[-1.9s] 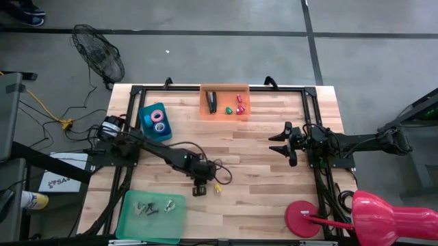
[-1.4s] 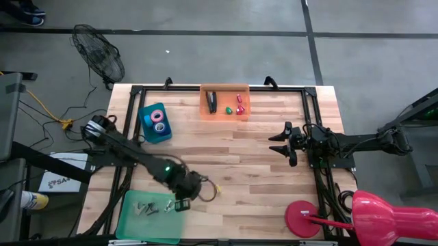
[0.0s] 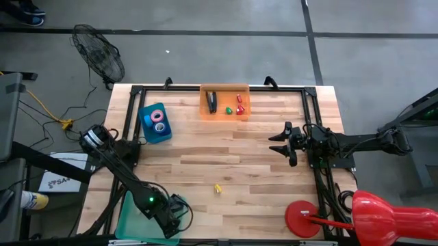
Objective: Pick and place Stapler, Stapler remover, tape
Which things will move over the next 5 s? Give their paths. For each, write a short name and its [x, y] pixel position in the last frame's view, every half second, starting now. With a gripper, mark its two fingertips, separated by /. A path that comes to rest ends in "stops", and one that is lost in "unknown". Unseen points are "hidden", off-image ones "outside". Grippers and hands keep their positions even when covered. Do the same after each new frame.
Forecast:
robot's left gripper: [170, 220]/[171, 222] [168, 215]/[172, 225] [171, 200]/[174, 212] [203, 177]/[202, 189] [220, 178]/[213, 185] [223, 185]/[213, 190] [224, 190]/[214, 193] [220, 190]/[215, 192] [219, 191]/[218, 191] [229, 163]/[229, 165] [227, 111]/[227, 113]

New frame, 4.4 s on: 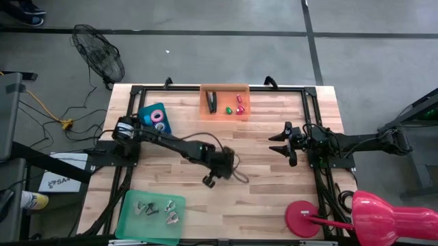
robot's left gripper: [228, 172]/[227, 173] [228, 118]/[229, 120] [228, 89]/[229, 90] [229, 92]/[230, 92] [227, 97]/[228, 98] [226, 98]/[231, 100] [243, 99]/[248, 104] [250, 117]/[253, 124] [223, 128]/[225, 135] [186, 135]/[186, 142] [175, 134]/[175, 140]

